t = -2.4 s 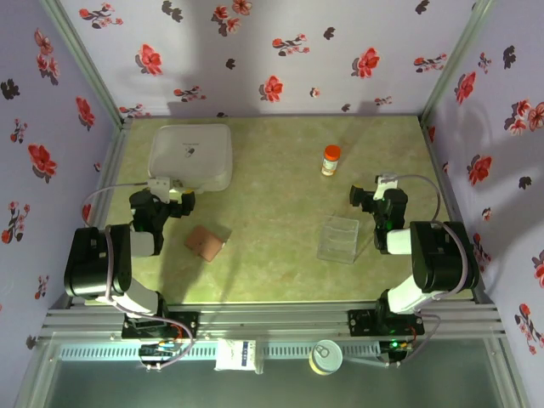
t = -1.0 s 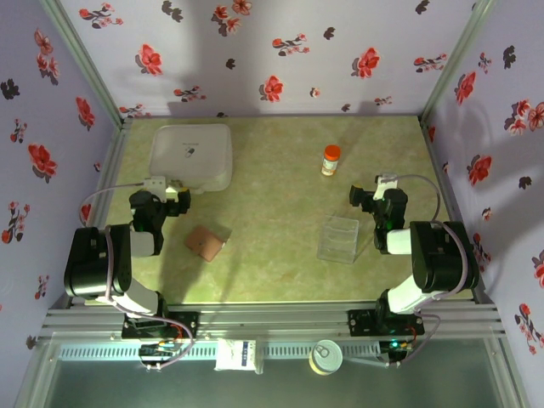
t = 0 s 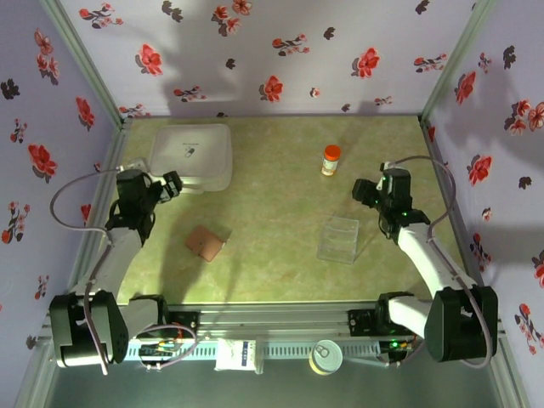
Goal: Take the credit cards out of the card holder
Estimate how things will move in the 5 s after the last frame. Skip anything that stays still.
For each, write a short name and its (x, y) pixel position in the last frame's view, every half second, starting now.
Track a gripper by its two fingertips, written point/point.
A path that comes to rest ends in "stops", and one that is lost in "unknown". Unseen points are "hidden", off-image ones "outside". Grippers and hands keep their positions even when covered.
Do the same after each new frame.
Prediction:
clear plastic card stand: (338, 239) (338, 239) (338, 239) (339, 238) (334, 227) (298, 183) (286, 174) stops
robot's left gripper: (144, 184)/(172, 173) (149, 190)/(178, 178) (148, 195)/(175, 183) (150, 196)/(177, 185) (152, 196)/(178, 184) (154, 197)/(180, 186) (154, 197)/(180, 186) (155, 198)/(180, 187) (161, 199)/(186, 189) (203, 212)/(228, 208) (209, 220)/(235, 217)
robot's right gripper: (358, 184)/(379, 189) (354, 215)/(366, 220) (352, 233)/(358, 235) (351, 238)/(355, 239) (349, 234)/(350, 235) (312, 189)/(313, 189) (297, 173)/(298, 173) (296, 174)/(297, 174) (294, 173)/(299, 172) (295, 169)/(304, 170) (301, 182)/(310, 182)

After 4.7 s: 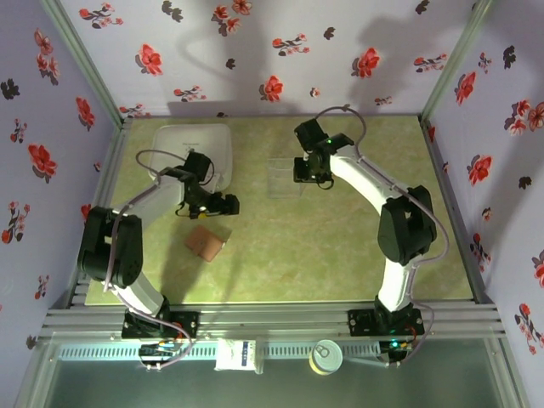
brown leather card holder: (205, 243) (206, 246) (208, 249) (208, 251) (210, 254) (214, 260) (220, 256) (243, 238) (270, 223) (273, 223) (275, 223)
robot's left gripper: (211, 213)/(236, 210) (204, 226)/(231, 223) (199, 245)/(227, 241) (206, 234)/(235, 232) (197, 246)/(226, 243) (206, 258)/(235, 256) (208, 257)/(232, 258) (232, 235)/(253, 235) (263, 221)/(286, 222) (265, 225)/(287, 225) (254, 218)/(273, 216)
robot's right gripper: (298, 178)/(308, 178) (302, 181)/(311, 182) (302, 183)/(312, 183) (301, 185)/(312, 185) (303, 186)/(315, 186) (301, 188)/(313, 188) (302, 190)/(314, 190) (309, 192)/(321, 191) (326, 197)/(339, 197) (324, 199)/(336, 199) (301, 206)/(313, 206)

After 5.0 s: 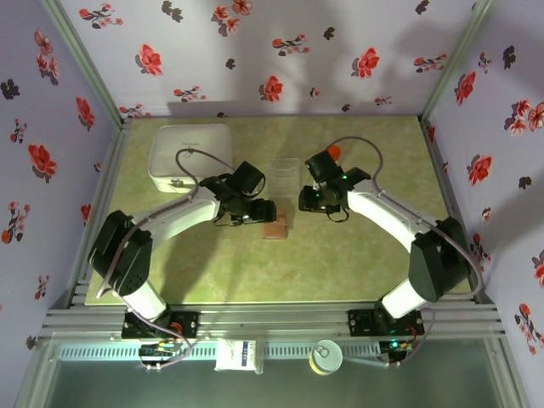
robot's left gripper: (254, 218)/(273, 216) (236, 217)/(244, 215) (236, 218)/(241, 216) (238, 217)/(242, 215) (244, 217)/(244, 216) (262, 218)/(262, 218) (267, 220)/(267, 220) (267, 220)/(267, 220) (267, 220)/(267, 220) (266, 219)/(266, 219) (254, 211)/(254, 211)
robot's right gripper: (302, 205)/(314, 206) (272, 212)/(281, 212) (269, 219)/(277, 218) (271, 222)/(279, 222) (271, 224)/(278, 223) (273, 223)/(276, 223) (277, 223)/(282, 223) (288, 222)/(293, 222) (285, 225)/(289, 225) (286, 225)/(288, 225) (287, 218)/(289, 218)

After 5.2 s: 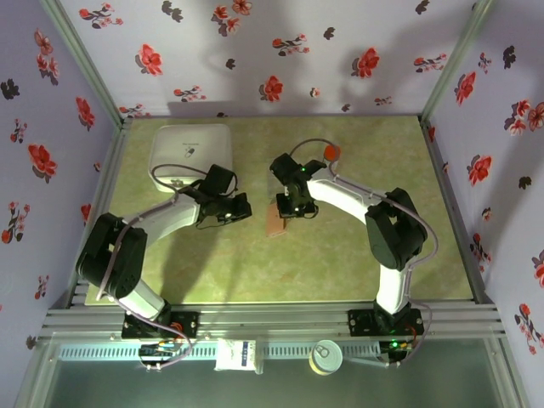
brown leather card holder: (277, 219) (270, 220) (268, 221) (270, 222) stops
robot's left gripper: (251, 212)/(251, 212) (244, 213)/(244, 213) (248, 222)/(248, 222) (254, 219)/(254, 219) (252, 222)/(252, 222) (247, 226)/(247, 226) stops
robot's right gripper: (286, 217)/(288, 217) (270, 211)/(272, 210) (276, 216)/(277, 215) (297, 222)/(299, 222) (294, 225)/(296, 225) (291, 226)/(293, 225) (292, 226)/(295, 225) (298, 227)/(304, 226) (304, 230)/(314, 227) (301, 219)/(312, 217) (281, 215)/(287, 214)

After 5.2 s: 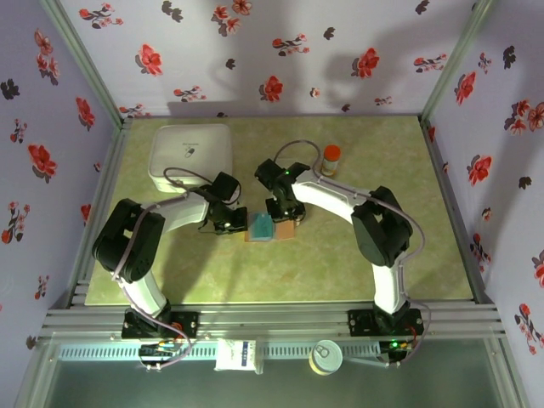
robot's left gripper: (246, 228)/(246, 228) (247, 228)/(247, 228) (246, 220)/(246, 220) (257, 216)/(257, 216) (257, 220)/(257, 220) (257, 221)/(257, 221) (256, 221)/(256, 221) (252, 217)/(254, 216) (256, 220)/(256, 220) stops
robot's right gripper: (278, 220)/(283, 219) (269, 224)/(273, 224) (266, 226)/(271, 225) (269, 221)/(275, 223) (262, 221)/(267, 222) (265, 222)/(270, 224) stops

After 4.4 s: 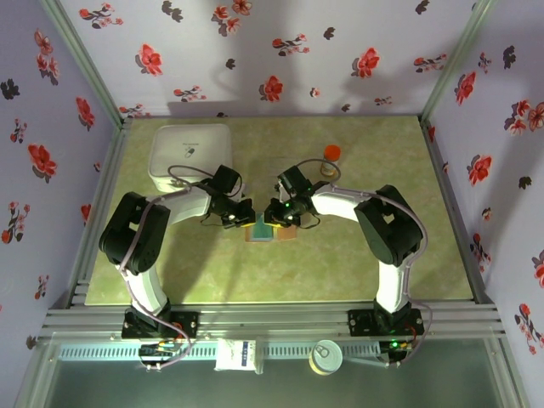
teal credit card: (264, 225) (266, 225) (268, 225) (267, 225) (269, 223) (275, 212) (283, 192) (289, 178) (287, 179) (285, 182) (285, 187)
robot's left gripper: (255, 220)/(255, 220) (254, 221)/(254, 221) (264, 218)/(264, 218) (261, 223)/(261, 223) (258, 222)/(258, 222) (258, 221)/(258, 221) (249, 211)/(251, 210) (234, 217)/(235, 216) stops
robot's right gripper: (264, 222)/(269, 223) (268, 222)/(273, 223) (273, 219)/(278, 220) (271, 222)/(275, 224) (270, 220)/(271, 221) (280, 216)/(281, 216) (284, 191)/(284, 191) (286, 173)/(286, 173) (281, 171)/(282, 171) (280, 183)/(280, 183) (280, 192)/(280, 188)

